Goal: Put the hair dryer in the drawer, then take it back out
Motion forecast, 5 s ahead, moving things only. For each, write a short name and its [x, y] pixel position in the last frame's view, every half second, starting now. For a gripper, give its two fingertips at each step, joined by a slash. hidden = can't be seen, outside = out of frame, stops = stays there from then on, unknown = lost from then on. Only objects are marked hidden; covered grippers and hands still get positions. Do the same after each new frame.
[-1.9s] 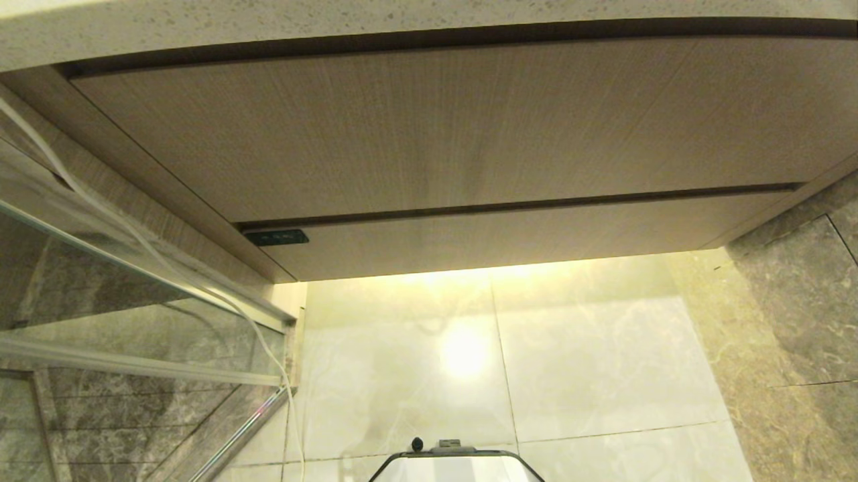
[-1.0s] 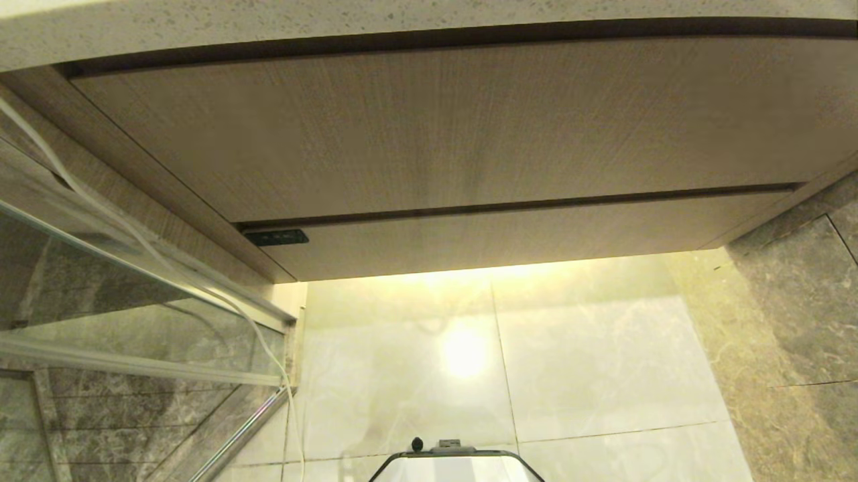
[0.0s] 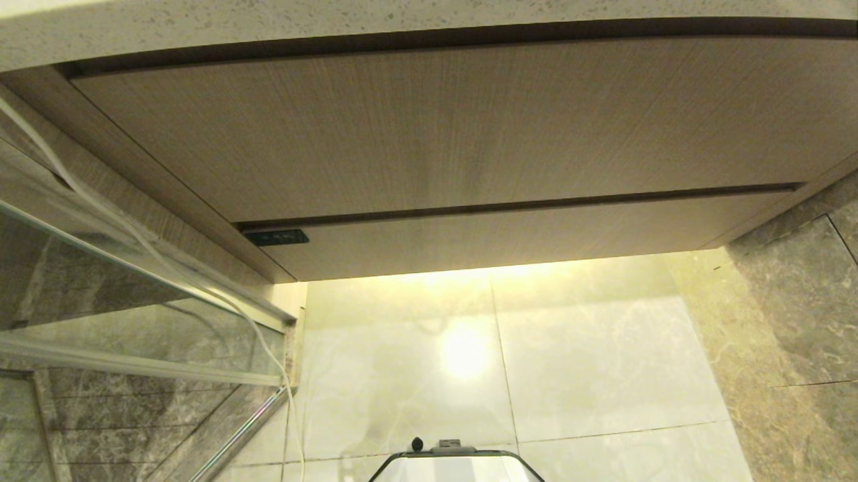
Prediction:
robot's right gripper: outside outside outside outside outside outside [698, 266]/[697, 261] [680, 294]/[670, 239] [642, 298]/[631, 234] [607, 301]/[598, 236] [579, 278]/[586, 217]

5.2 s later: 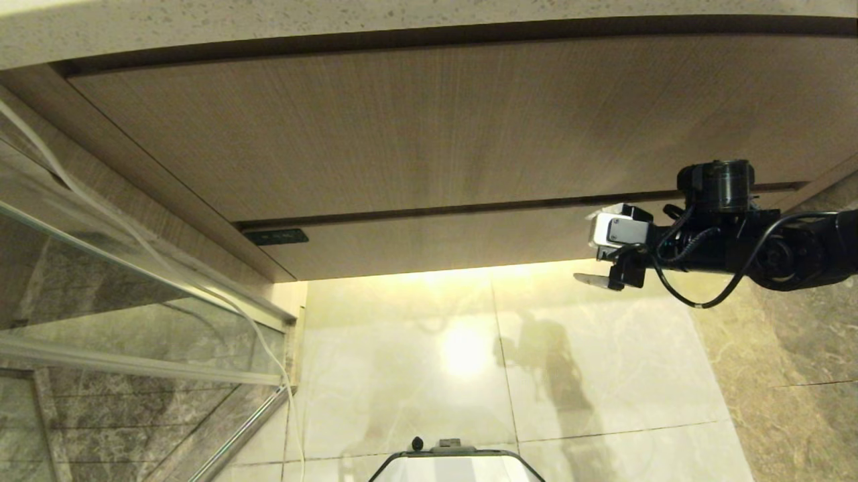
wooden drawer: [509, 236] [509, 236] [509, 236] [509, 236] [511, 243] [516, 267] [518, 274] [513, 251] [510, 240] stops
robot's right gripper: [573, 274]/[583, 215] [559, 253]/[575, 197] [552, 244]/[571, 190] [549, 252]/[568, 200] [553, 277]/[569, 226] [583, 330]/[591, 276] [603, 329]/[610, 270] [661, 369]/[662, 295] [658, 353]/[662, 280] [628, 323]/[638, 254] [594, 298]/[606, 237]

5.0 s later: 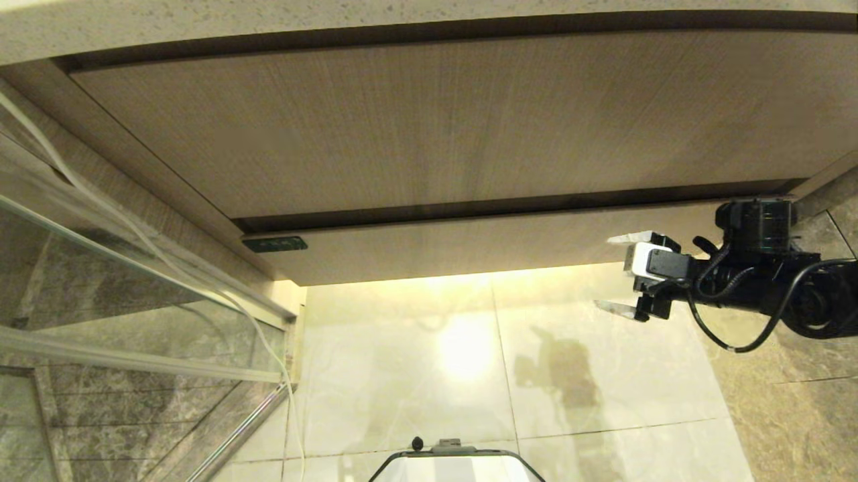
wooden drawer: [509, 238] [509, 238] [509, 238] [511, 245] [512, 252] [515, 263] [517, 270] [517, 275] [518, 279] [520, 284] [521, 289]
robot's right gripper: [594, 298]/[606, 237] [580, 275]/[593, 216] [572, 252]/[587, 196] [565, 259]/[579, 206] [576, 284]/[587, 232] [591, 296]/[602, 244] [618, 306]/[631, 251] [648, 296]/[664, 235] [707, 311]/[726, 236] [805, 294]/[823, 253] outside

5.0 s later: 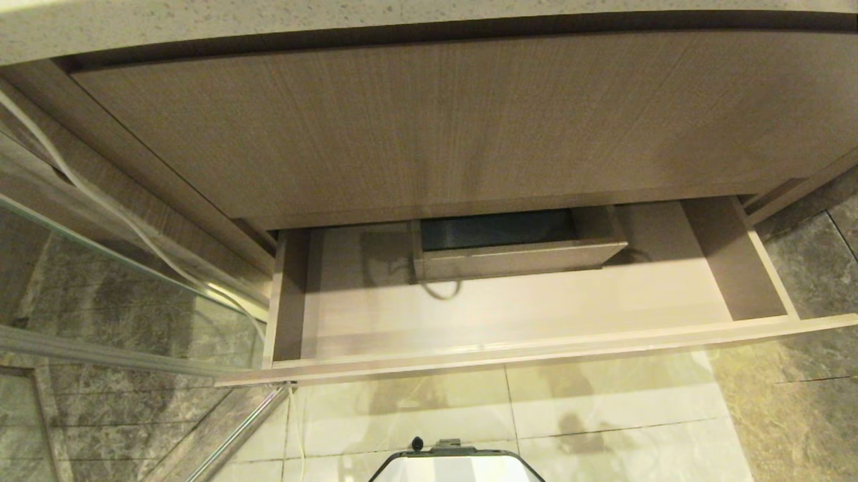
wooden drawer: [521, 289] [524, 299] [527, 305] [462, 311] [409, 315] [412, 314] [500, 310] [593, 330] [637, 351] [635, 350] [626, 351]

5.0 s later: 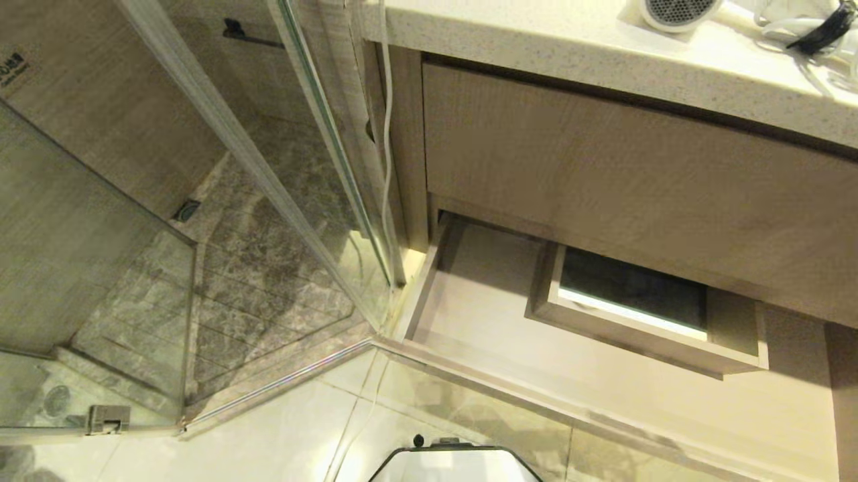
wooden drawer: [626, 351] [623, 359] [621, 366] [621, 372] [623, 387] [629, 408] stops
white hair dryer: [721, 5] [695, 55] [673, 98] [676, 109] [689, 132] [709, 160] [713, 169] stops
robot's right gripper: outside outside outside outside outside outside outside [828, 218]/[842, 159] [780, 203]/[792, 136] [786, 200]/[804, 129] [799, 243]/[799, 151]

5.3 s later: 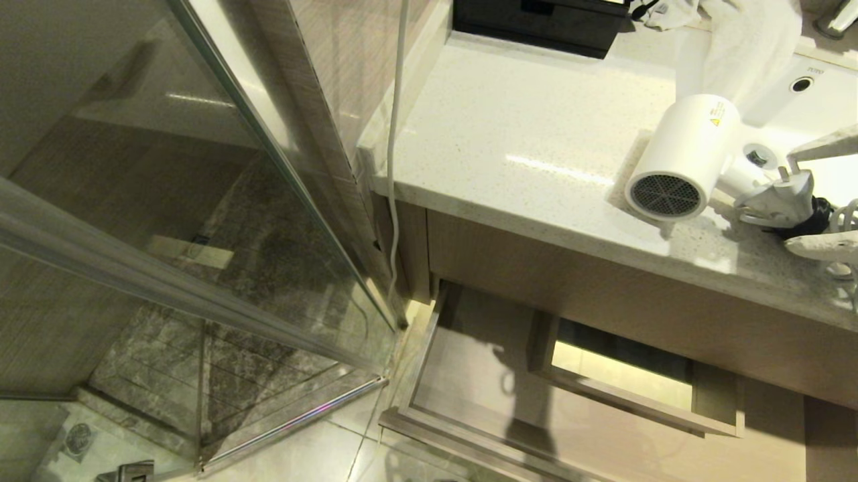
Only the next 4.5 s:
white hair dryer: [713, 169] [713, 169] [713, 169] [710, 172] [716, 182] [752, 166] [798, 147] [827, 135] [832, 127] [833, 128]
robot's right gripper: [786, 240]/[784, 150] [743, 225]/[740, 145] [710, 221]/[708, 152] [700, 213]/[698, 180] [716, 213]/[715, 185] [753, 198]/[757, 172] [800, 187]/[811, 163] [845, 179]/outside [853, 171]/outside [853, 172]/outside

